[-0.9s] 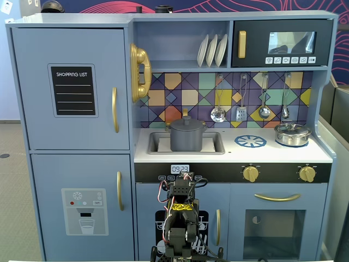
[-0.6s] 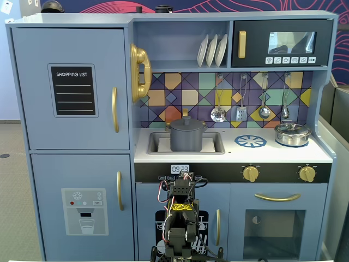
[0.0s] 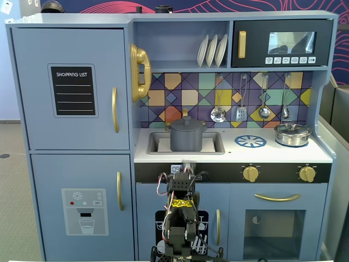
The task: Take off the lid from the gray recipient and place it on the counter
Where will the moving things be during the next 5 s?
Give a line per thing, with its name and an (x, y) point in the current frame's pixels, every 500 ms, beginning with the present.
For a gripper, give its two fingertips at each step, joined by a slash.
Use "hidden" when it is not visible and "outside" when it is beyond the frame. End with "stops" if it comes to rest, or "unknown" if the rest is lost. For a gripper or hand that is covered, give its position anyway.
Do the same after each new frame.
gray pot lid: (187, 123) (187, 123) (187, 123) (187, 123) (187, 123) (187, 123) (186, 118) (227, 117) (243, 132) (244, 139) (245, 147)
black robot gripper: (185, 182)/(189, 182) (183, 123)/(189, 123) (181, 120)/(193, 120) (182, 120)/(193, 120) (183, 118)/(192, 118) (183, 118)/(190, 118) (182, 113)/(189, 113) (224, 111)/(230, 113) (239, 126)/(245, 128) (240, 134)/(247, 136) (242, 142)/(249, 144)

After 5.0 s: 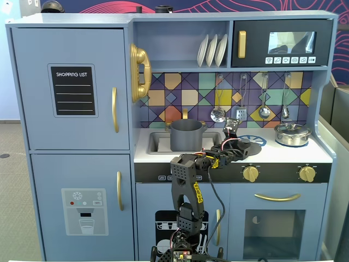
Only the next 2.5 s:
black robot gripper: (242, 142)/(249, 144) (226, 137)/(233, 139) (210, 132)/(217, 134) (183, 174)/(187, 174) (182, 186)/(186, 186) (182, 196)/(186, 196)

